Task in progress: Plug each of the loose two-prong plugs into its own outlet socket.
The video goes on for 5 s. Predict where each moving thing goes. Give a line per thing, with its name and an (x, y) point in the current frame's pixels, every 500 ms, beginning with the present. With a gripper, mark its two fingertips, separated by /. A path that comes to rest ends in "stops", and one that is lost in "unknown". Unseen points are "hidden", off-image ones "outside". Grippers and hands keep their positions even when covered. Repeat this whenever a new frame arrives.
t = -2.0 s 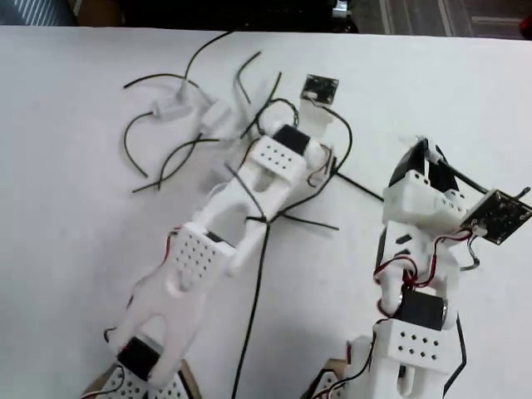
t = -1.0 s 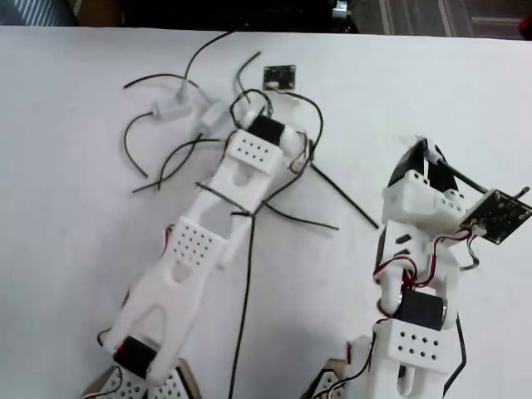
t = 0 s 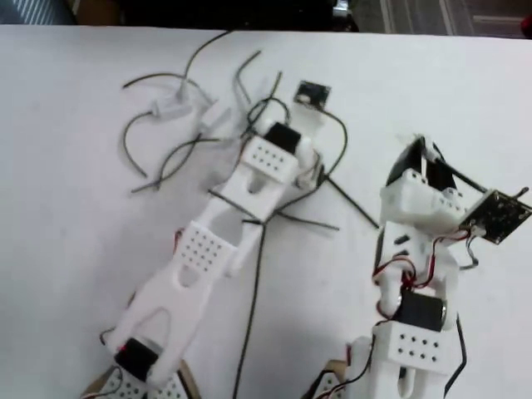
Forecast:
left gripper: (283, 152)/(307, 167) (282, 151)/(305, 165) (281, 150)/(304, 163) (284, 153)/(308, 166) (290, 159)/(317, 172) (288, 155)/(308, 175) (290, 157)/(304, 183) (282, 146)/(305, 161) (279, 145)/(303, 156) stops

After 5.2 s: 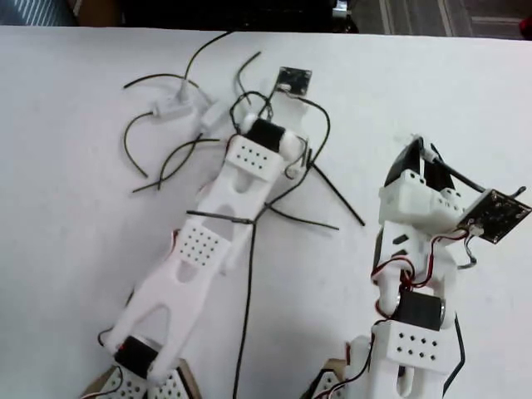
white outlet socket with black cord: (306, 155) (306, 155) (306, 155) (306, 155) (306, 155) (306, 155) (306, 155) (306, 155) (306, 155) (307, 154) (305, 171)
white two-prong plug with black cord: (456, 174) (454, 173) (397, 170) (318, 210) (300, 224) (282, 238) (264, 252) stops
left gripper: (278, 144)/(303, 153) (303, 137)/(327, 150) (259, 65)/(290, 69) (125, 133)/(141, 138) (127, 163)/(143, 168) (129, 192)/(146, 197) (131, 222)/(149, 227) stops
right gripper: (420, 136)/(431, 143) (418, 137)/(430, 143) (358, 152)/(373, 155) (284, 204)/(299, 200) (283, 219)/(299, 214) (282, 235)/(298, 228) (281, 251)/(298, 242) (295, 212)/(319, 203) (306, 183)/(331, 176) (313, 171)/(328, 167) (308, 181)/(318, 177)

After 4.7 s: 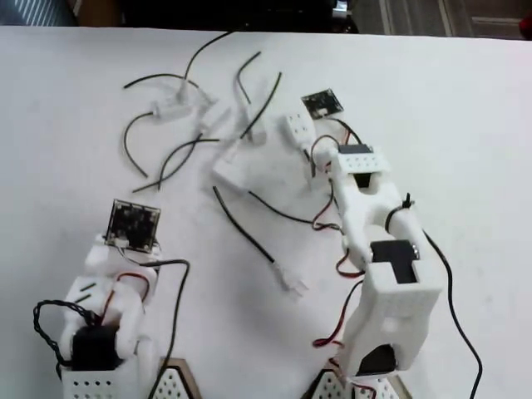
white outlet socket with black cord: (308, 154) (304, 182) (300, 210) (299, 209) (299, 209) (304, 204) (305, 210) (283, 235) (255, 248) (234, 258) (234, 258)
left gripper: (134, 224)/(151, 229) (130, 223)/(147, 228) (125, 222)/(142, 226) (124, 222)/(141, 226) (124, 222)/(141, 226) (124, 222)/(141, 226) (122, 222)/(139, 226) (116, 222)/(134, 225) (112, 222)/(130, 225) stops
right gripper: (314, 168)/(324, 165) (305, 190)/(315, 185) (295, 211)/(305, 206) (291, 213)/(302, 208) (286, 212)/(301, 204) (291, 195)/(304, 189) (282, 185)/(298, 177) (263, 207)/(282, 197) (263, 232)/(285, 222) (264, 255)/(289, 244) (268, 264)/(291, 253)

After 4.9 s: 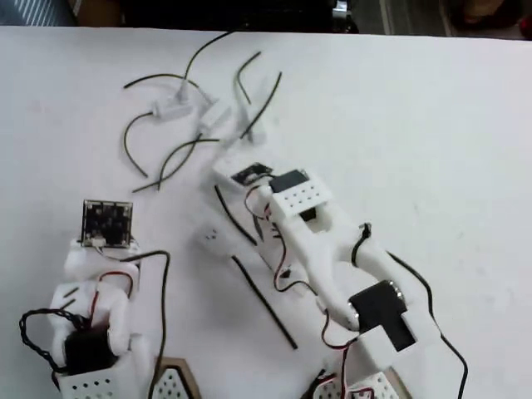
white two-prong plug with black cord: (264, 252) (263, 254) (269, 248) (270, 245) (272, 244) (274, 243) (275, 214) (253, 191) (227, 216) (231, 243) (265, 228)
left gripper: (109, 222)/(127, 224) (109, 222)/(127, 224) (109, 222)/(127, 224) (109, 222)/(127, 224) (109, 222)/(127, 224) (109, 222)/(127, 224) (111, 221)/(129, 223) (113, 214)/(130, 217) (152, 191)/(162, 191) (211, 200)/(218, 203) (198, 205)/(215, 212)
right gripper: (269, 263)/(292, 252) (264, 268)/(289, 258) (269, 270)/(289, 259) (275, 271)/(291, 261) (281, 271)/(294, 262) (285, 270)/(298, 261) (285, 252)/(299, 243) (256, 230)/(272, 223) (231, 248)/(248, 240) (226, 259)/(241, 248) (246, 233)/(260, 224)

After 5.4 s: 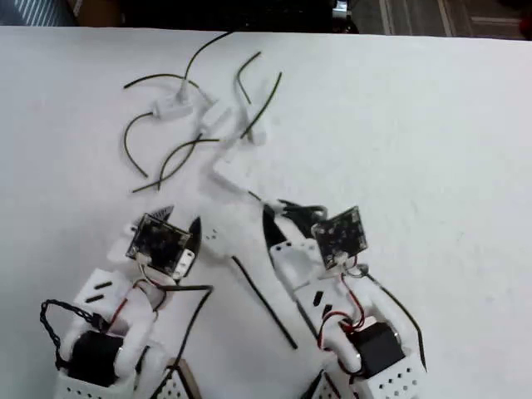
white outlet socket with black cord: (234, 258) (234, 258) (234, 258) (234, 258) (219, 250) (197, 239) (188, 234) (184, 232) (166, 237) (183, 249) (184, 260)
white two-prong plug with black cord: (297, 209) (306, 203) (306, 203) (306, 203) (306, 203) (306, 203) (306, 203) (306, 203) (306, 203) (312, 201) (313, 200)
left gripper: (173, 206)/(199, 216) (163, 206)/(196, 219) (179, 216)/(218, 225) (193, 240)/(229, 252) (190, 229)/(219, 243) (180, 213)/(206, 231) (172, 210)/(207, 219) (169, 211)/(198, 214) (169, 212)/(187, 224) (194, 225)/(209, 243) (199, 240)/(213, 260)
right gripper: (265, 205)/(279, 199) (275, 196)/(289, 193) (275, 196)/(288, 193) (275, 196)/(288, 193) (275, 196)/(288, 193) (275, 196)/(288, 193) (275, 196)/(288, 193) (275, 196)/(288, 193) (275, 196)/(288, 193) (282, 194)/(296, 190) (283, 193)/(298, 190)

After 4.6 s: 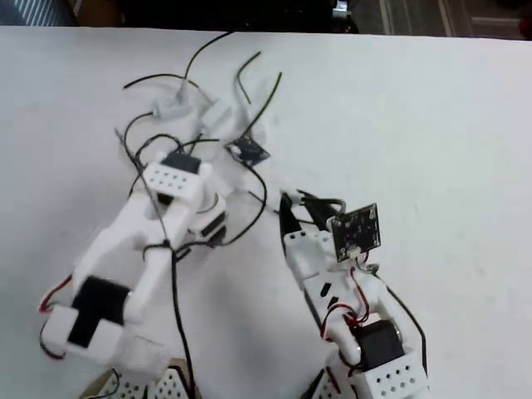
white outlet socket with black cord: (188, 251) (183, 262) (178, 264) (174, 252) (176, 247) (176, 246) (170, 242) (167, 240) (171, 241) (190, 247) (191, 254)
left gripper: (200, 229)/(214, 247) (199, 243)/(212, 263) (196, 248)/(212, 270) (186, 228)/(206, 250) (173, 209)/(195, 230) (169, 207)/(190, 228) (165, 200)/(183, 217) (164, 199)/(184, 221) (183, 221)/(202, 243) (201, 229)/(214, 249) (208, 233)/(226, 256)

